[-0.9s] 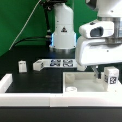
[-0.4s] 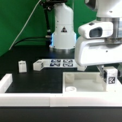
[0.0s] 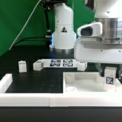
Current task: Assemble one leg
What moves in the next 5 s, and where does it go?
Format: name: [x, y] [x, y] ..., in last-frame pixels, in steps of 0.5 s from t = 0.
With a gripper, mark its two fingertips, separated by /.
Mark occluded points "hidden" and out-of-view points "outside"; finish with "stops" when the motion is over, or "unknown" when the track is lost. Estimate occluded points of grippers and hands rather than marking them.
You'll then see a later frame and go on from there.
gripper: [105, 77]/[116, 78] [106, 76]/[114, 79] [108, 75]/[114, 80] [104, 74]/[121, 81] [102, 75]/outside [101, 77]/outside [106, 76]/[117, 75] [106, 74]/[116, 76] [108, 73]/[114, 77] [110, 73]/[112, 78] [109, 71]/[114, 81]

